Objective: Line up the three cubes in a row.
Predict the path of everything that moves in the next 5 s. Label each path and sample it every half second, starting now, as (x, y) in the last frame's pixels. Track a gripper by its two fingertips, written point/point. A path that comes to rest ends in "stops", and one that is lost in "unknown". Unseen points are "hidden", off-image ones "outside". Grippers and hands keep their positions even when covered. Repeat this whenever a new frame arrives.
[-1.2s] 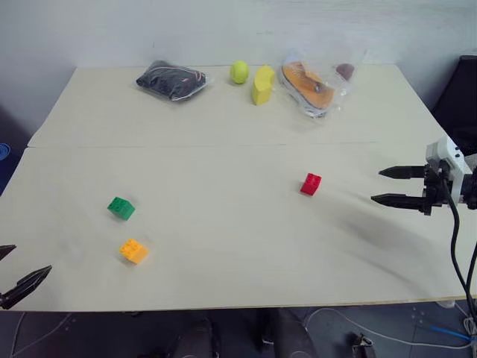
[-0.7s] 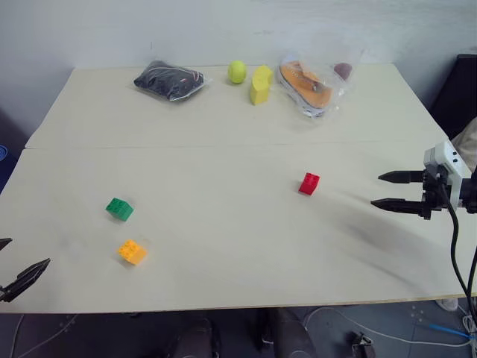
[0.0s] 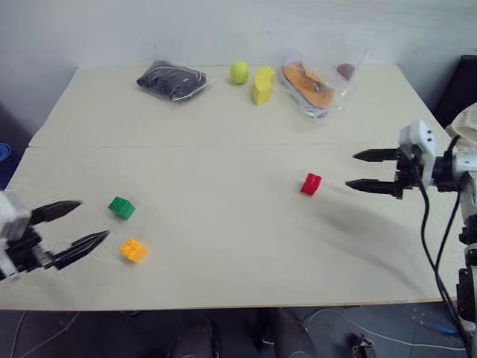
red toy brick: (311, 184) (306, 193) (300, 204) (293, 230) (292, 234) stops
green toy brick: (121, 208) hidden hidden (121, 208) (121, 208) (121, 208) (121, 208) (133, 202) (193, 216) (231, 233) (234, 237)
left gripper: (82, 202)/(110, 231) (146, 198)/(163, 236) (186, 199)/(193, 242) (181, 213)/(188, 252) (121, 212)/(141, 239) (79, 208)/(110, 224) (112, 195)/(138, 208) (129, 196)/(146, 208) (192, 210)/(201, 226) (231, 227)/(236, 245) (232, 232)/(237, 249)
right gripper: (353, 156)/(345, 183) (326, 174)/(319, 197) (305, 192)/(301, 212) (291, 213)/(291, 237) (291, 197)/(294, 230) (289, 185)/(295, 224) (279, 185)/(286, 226) (282, 197)/(290, 238) (296, 211)/(302, 252) (306, 218)/(310, 259) (308, 218)/(310, 258)

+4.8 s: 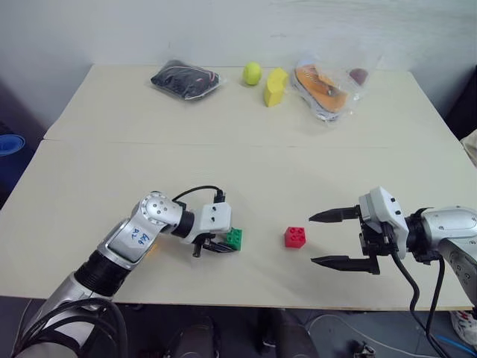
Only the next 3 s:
orange toy brick: (140, 246) (140, 246) (140, 246) (140, 246) (140, 246) (144, 244) (168, 229)
left gripper: (232, 233)/(236, 251) (233, 229)/(238, 246) (208, 204)/(210, 239) (162, 208)/(174, 239) (135, 227)/(154, 250) (144, 236)/(158, 252) (172, 220)/(174, 241)
right gripper: (309, 219)/(311, 260) (307, 216)/(309, 257) (303, 214)/(306, 254) (299, 213)/(305, 253) (295, 215)/(303, 254) (296, 217)/(303, 257) (313, 226)/(318, 267)

